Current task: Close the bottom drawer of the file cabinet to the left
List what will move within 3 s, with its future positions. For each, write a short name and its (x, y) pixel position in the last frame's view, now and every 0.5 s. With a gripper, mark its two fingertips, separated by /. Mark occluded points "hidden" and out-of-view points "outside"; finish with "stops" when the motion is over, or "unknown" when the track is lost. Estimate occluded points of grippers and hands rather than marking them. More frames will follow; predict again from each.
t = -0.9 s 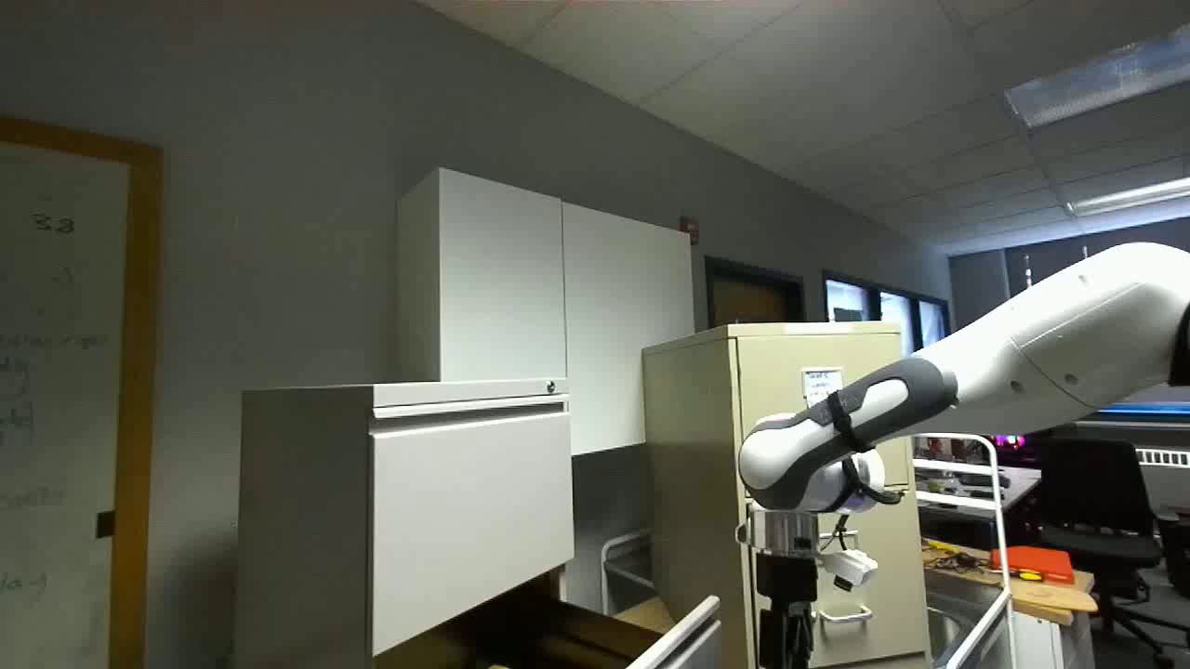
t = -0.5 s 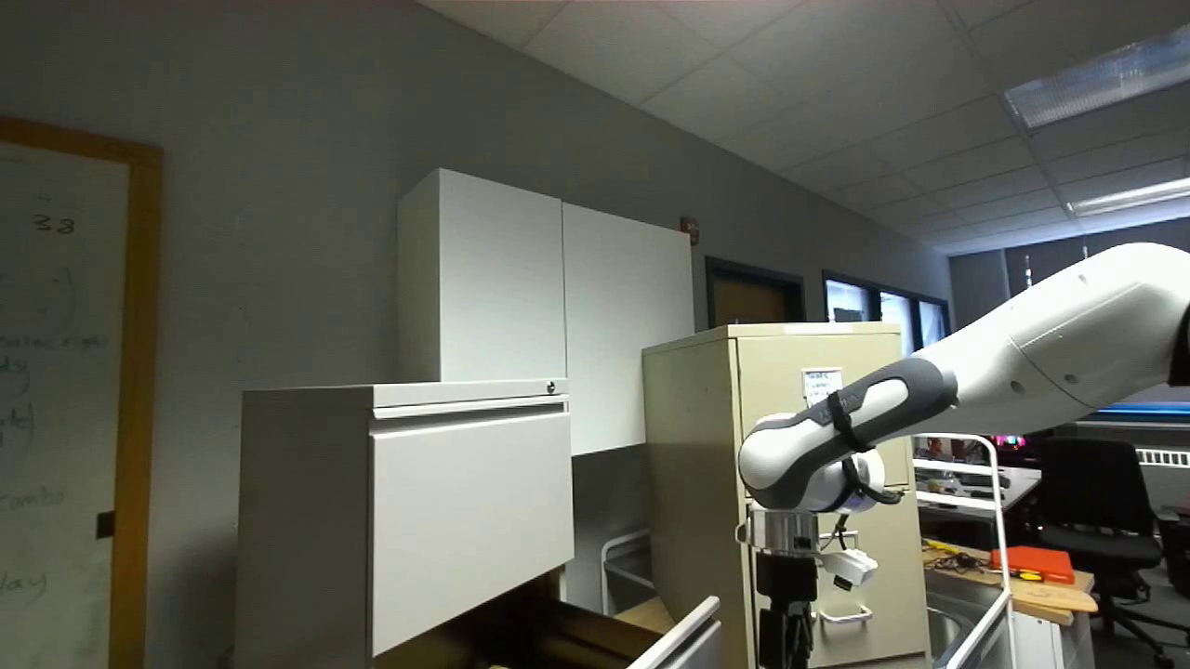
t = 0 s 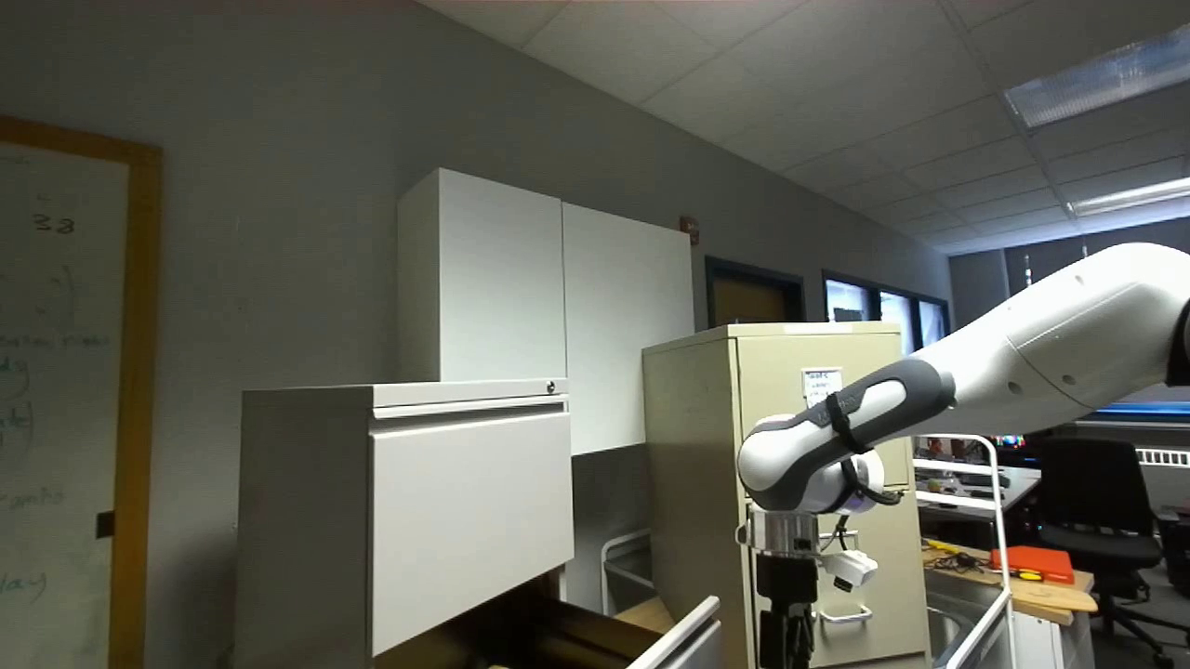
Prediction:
light grey file cabinet drawer: (569, 639) (567, 639) (558, 638) (550, 637) (545, 636) (536, 635) (523, 634)
gripper: outside outside outside (670, 660)/(669, 661) (651, 649)/(651, 649) (615, 602)/(615, 602) (584, 592)/(584, 592)

